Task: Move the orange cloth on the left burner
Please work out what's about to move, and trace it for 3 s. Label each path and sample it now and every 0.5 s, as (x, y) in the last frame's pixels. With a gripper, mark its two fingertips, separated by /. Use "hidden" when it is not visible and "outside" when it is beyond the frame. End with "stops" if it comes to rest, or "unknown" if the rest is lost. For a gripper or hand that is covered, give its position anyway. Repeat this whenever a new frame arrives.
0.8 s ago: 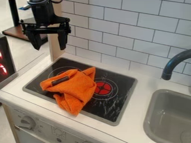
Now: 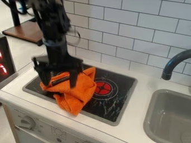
orange cloth: (73, 89) (73, 90) (74, 87) (76, 79) (70, 70) (59, 68) (53, 70)
black robot gripper: (46, 86)/(73, 87) (52, 97)/(77, 98) (57, 100)/(81, 101) (61, 90)/(84, 89) (57, 81)/(79, 79) (44, 81)/(66, 78) (36, 85)/(59, 83)

